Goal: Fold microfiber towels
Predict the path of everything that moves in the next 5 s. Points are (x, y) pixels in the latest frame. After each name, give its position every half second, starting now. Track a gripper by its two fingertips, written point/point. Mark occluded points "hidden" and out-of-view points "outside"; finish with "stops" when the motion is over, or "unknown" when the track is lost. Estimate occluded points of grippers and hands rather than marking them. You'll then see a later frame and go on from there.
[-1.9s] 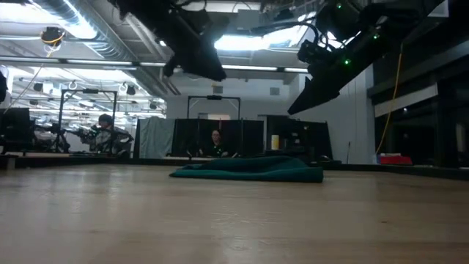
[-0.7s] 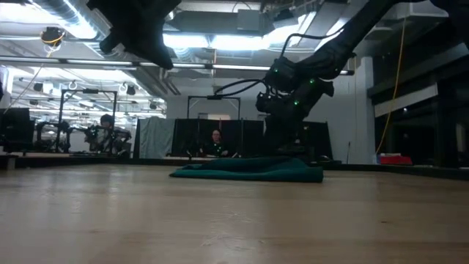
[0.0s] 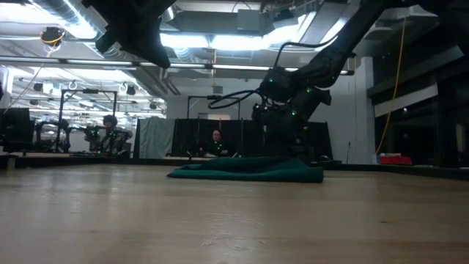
robot's left gripper: (168, 67)/(168, 67) (168, 67)/(168, 67) (168, 67)/(168, 67) (168, 66)/(169, 66) (181, 80)/(180, 80) (189, 102)/(189, 100) (190, 117)/(190, 116) (163, 145)/(161, 146) (189, 146)/(185, 148) (189, 176)/(184, 179) (185, 171)/(181, 175)
robot's right gripper: (256, 167)/(258, 168) (253, 155)/(253, 155) (289, 151)/(289, 151) (288, 126)/(291, 128) (314, 98)/(314, 106) (309, 97)/(312, 106) (330, 100)/(331, 110) (344, 121)/(342, 127) (321, 146)/(316, 147) (316, 159)/(311, 159) (315, 165)/(311, 165)

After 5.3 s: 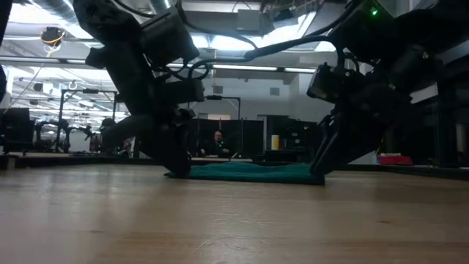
green microfiber towel: (248, 173) (247, 173) (246, 174) (242, 174) (247, 155) (256, 126) (264, 96) (259, 60) (250, 133) (254, 152) (254, 157)
robot's left gripper: (186, 173)/(183, 176) (184, 175)/(179, 177) (182, 179)/(177, 181) (175, 183)/(172, 184) (171, 135)/(171, 135) (209, 68)/(209, 68) (206, 40)/(207, 40) outside (191, 78)/(191, 78) (199, 122)/(199, 122) (187, 122)/(188, 122)
robot's right gripper: (315, 175)/(311, 174) (307, 173)/(305, 170) (318, 183)/(313, 181) (308, 192)/(307, 191) (337, 141)/(337, 141) (311, 71)/(311, 71) (318, 24)/(318, 24) outside (319, 77)/(319, 77) (318, 124)/(318, 124) (333, 117)/(333, 118)

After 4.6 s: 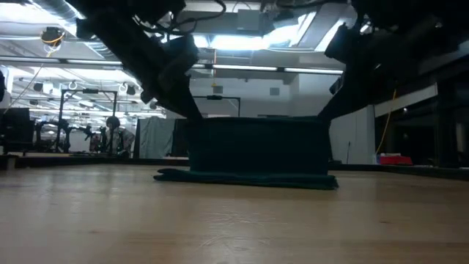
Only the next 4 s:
green microfiber towel: (254, 155) (254, 157) (223, 173) (226, 177) stops
robot's left gripper: (198, 122)/(198, 122) (185, 126)/(185, 126) (172, 127)/(172, 127) (191, 114)/(192, 114) (191, 80)/(191, 80) (152, 3)/(152, 3) (152, 65)/(152, 65) (136, 71)/(136, 71) (123, 69)/(123, 68)
robot's right gripper: (320, 122)/(320, 122) (331, 117)/(330, 118) (332, 121)/(327, 126) (269, 113)/(269, 114) (274, 55)/(273, 56) outside (375, 66)/(374, 67) (377, 79)/(375, 79) (397, 67)/(396, 68)

